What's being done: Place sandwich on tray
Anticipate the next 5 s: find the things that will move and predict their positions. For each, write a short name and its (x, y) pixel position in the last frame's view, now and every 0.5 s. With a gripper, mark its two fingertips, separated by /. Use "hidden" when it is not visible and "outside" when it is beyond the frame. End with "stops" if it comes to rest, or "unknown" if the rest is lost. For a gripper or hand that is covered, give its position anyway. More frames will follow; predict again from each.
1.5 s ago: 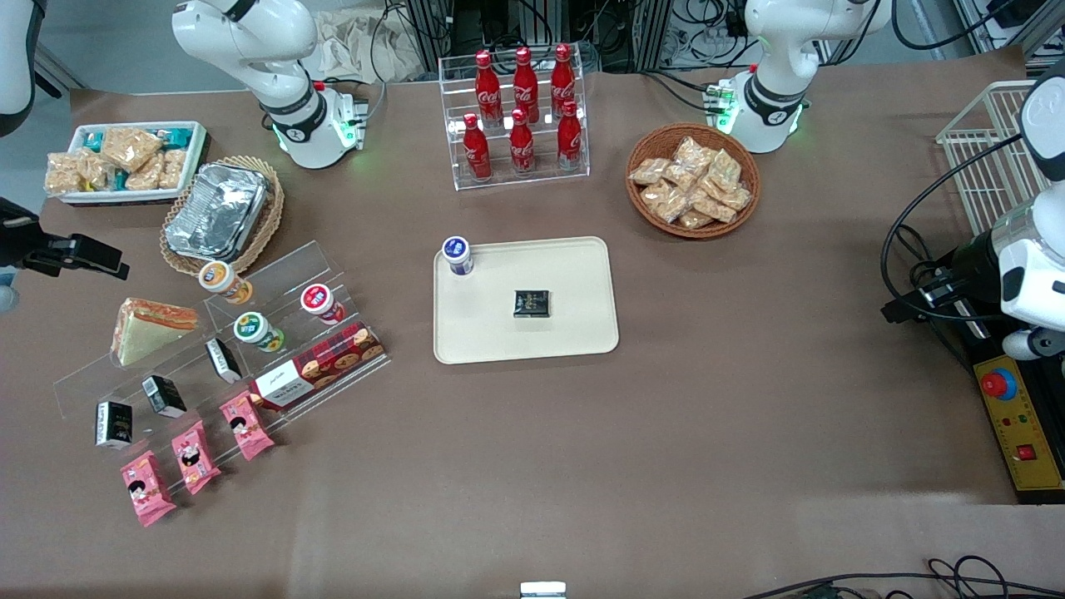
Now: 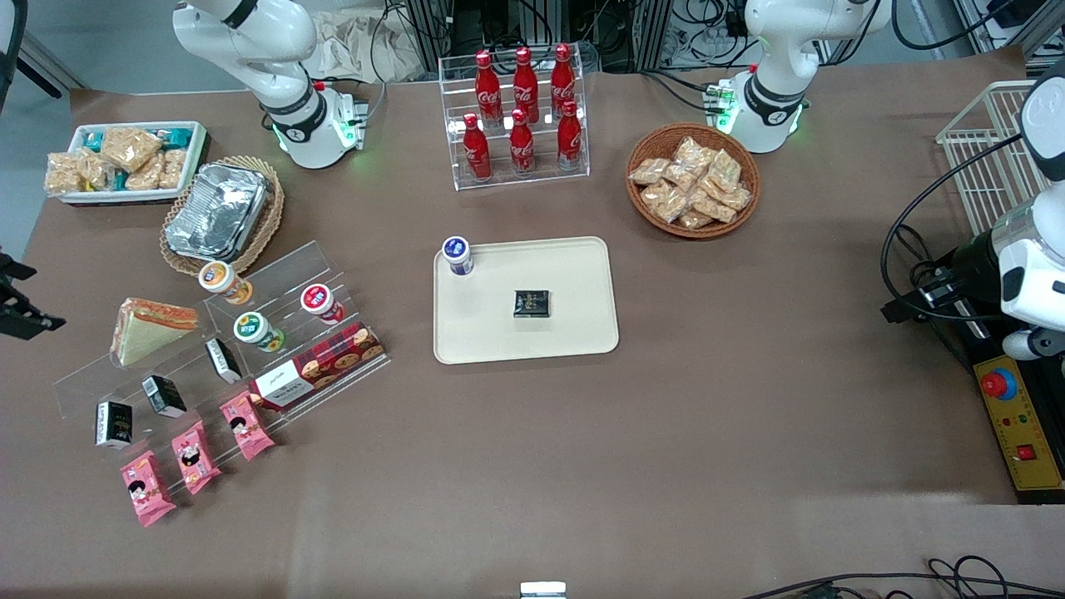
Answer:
wrapped triangular sandwich: (151, 328) (151, 328) (151, 328) (151, 328) (151, 328) (138, 329) (112, 333) (158, 337) (268, 341) (379, 343) (477, 334)
gripper: (35, 277)/(61, 323) (72, 307)/(85, 356) (109, 308)/(120, 354) (127, 301)/(136, 346) (139, 311)/(144, 350) (140, 324)/(143, 341) (91, 332)/(96, 347) (115, 338)/(124, 344) (220, 339)/(233, 339) (368, 319)/(380, 314) (452, 325)/(460, 317)

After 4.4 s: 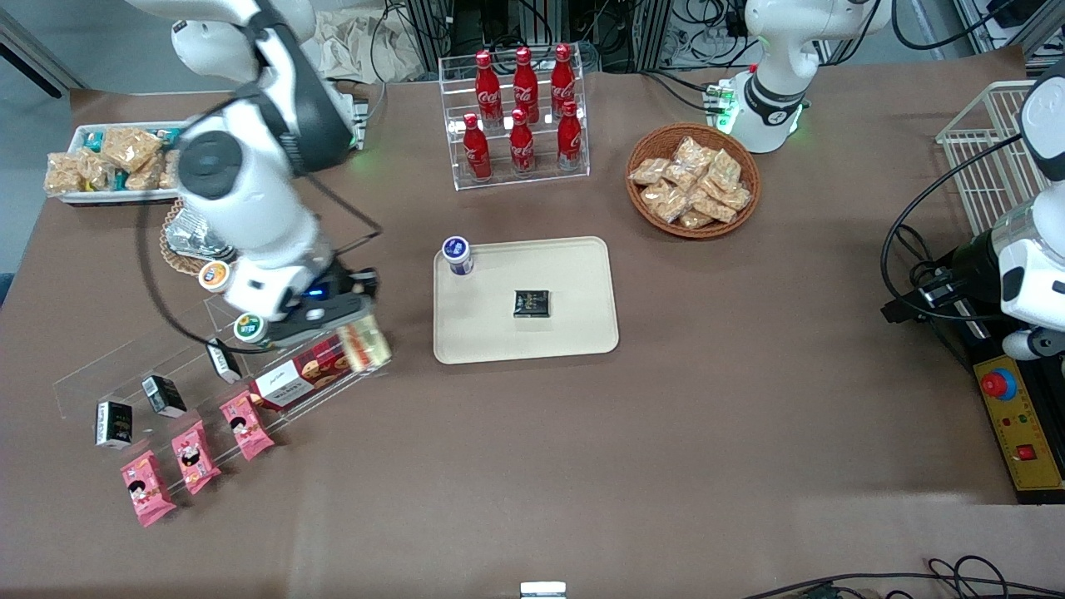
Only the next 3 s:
wrapped triangular sandwich: (363, 344) (473, 333) (504, 338) (521, 335) stops
gripper: (348, 321)/(360, 317) (450, 319)/(459, 311) (475, 344)/(480, 335) (517, 328)/(519, 319) (522, 345)/(523, 319) (484, 338)/(501, 298) (375, 317)/(420, 286)

